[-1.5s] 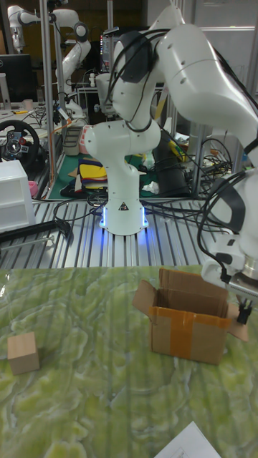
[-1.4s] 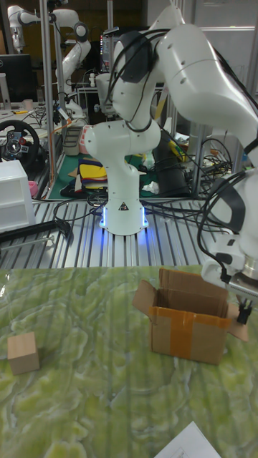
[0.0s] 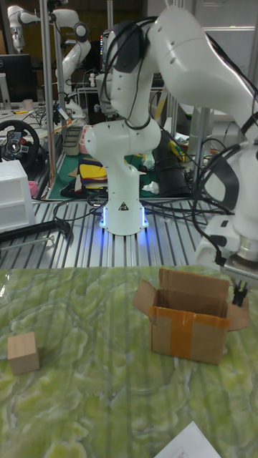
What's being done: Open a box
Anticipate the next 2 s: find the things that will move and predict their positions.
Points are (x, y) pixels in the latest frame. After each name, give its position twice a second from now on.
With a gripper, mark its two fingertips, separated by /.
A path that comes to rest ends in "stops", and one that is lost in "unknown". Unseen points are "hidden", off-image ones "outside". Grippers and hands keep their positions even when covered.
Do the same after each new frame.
robot gripper: (235, 304)/(239, 305) (226, 298)/(231, 299) (215, 294)/(220, 296) (204, 296)/(208, 297) (199, 297)/(204, 297)

